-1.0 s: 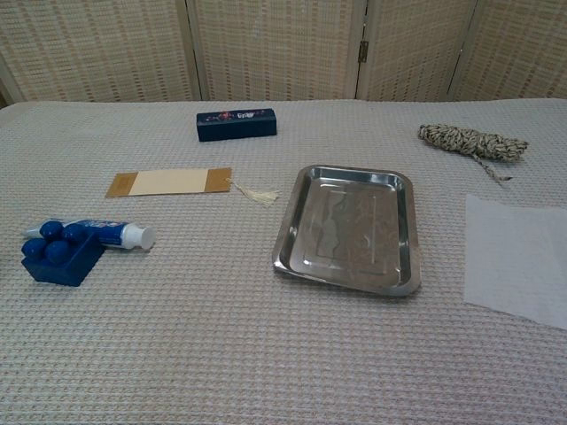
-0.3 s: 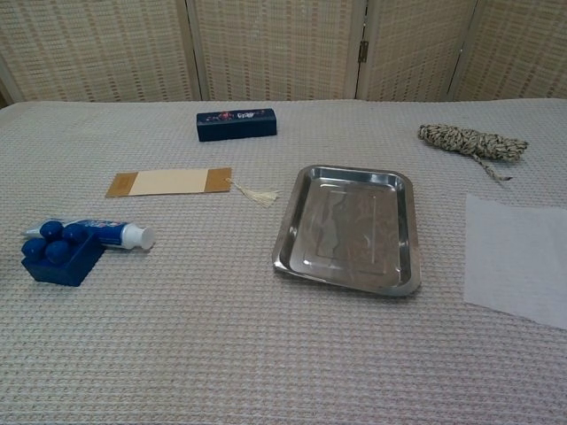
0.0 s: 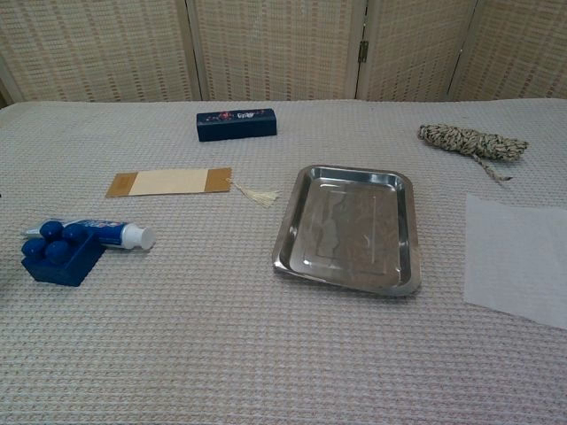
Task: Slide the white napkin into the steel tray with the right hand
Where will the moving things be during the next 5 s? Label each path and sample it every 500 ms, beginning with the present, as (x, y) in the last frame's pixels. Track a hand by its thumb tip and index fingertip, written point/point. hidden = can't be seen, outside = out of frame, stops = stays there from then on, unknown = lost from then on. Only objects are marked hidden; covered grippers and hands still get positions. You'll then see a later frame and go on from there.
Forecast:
white napkin: (526, 258) (526, 258) (526, 258) (526, 258) (526, 258) (518, 260) (509, 255) (505, 219) (462, 168) (403, 223) (381, 225)
right robot hand: outside outside outside (565, 257)/(557, 212) (565, 264)/(539, 222) (565, 268)/(562, 251) (565, 265)/(560, 250) (565, 204)/(556, 190) (529, 151)/(513, 140) (454, 197)/(440, 189) (432, 205)/(420, 197)

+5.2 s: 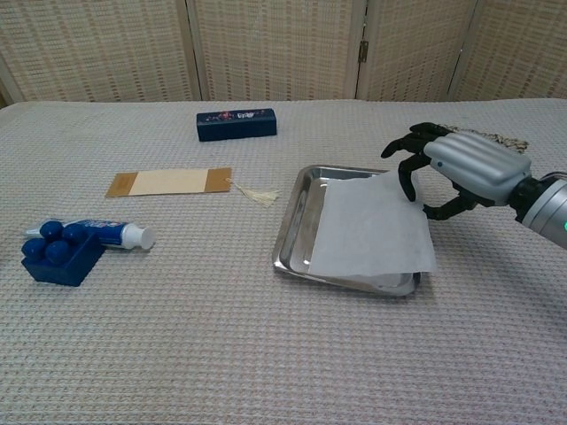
white napkin: (372, 226) (367, 227) (362, 224) (356, 223) (360, 222) (351, 228) (351, 228) (351, 228) (347, 228) (340, 228) (340, 228)
right robot hand: (423, 208)/(412, 200) (418, 210)/(408, 203) (413, 209)/(372, 180) (406, 205)/(348, 163) (416, 203)/(357, 160) (432, 211)/(368, 150) (454, 216)/(398, 180) (451, 221)/(408, 220) (434, 230)/(400, 234) (443, 210)/(405, 212) outside

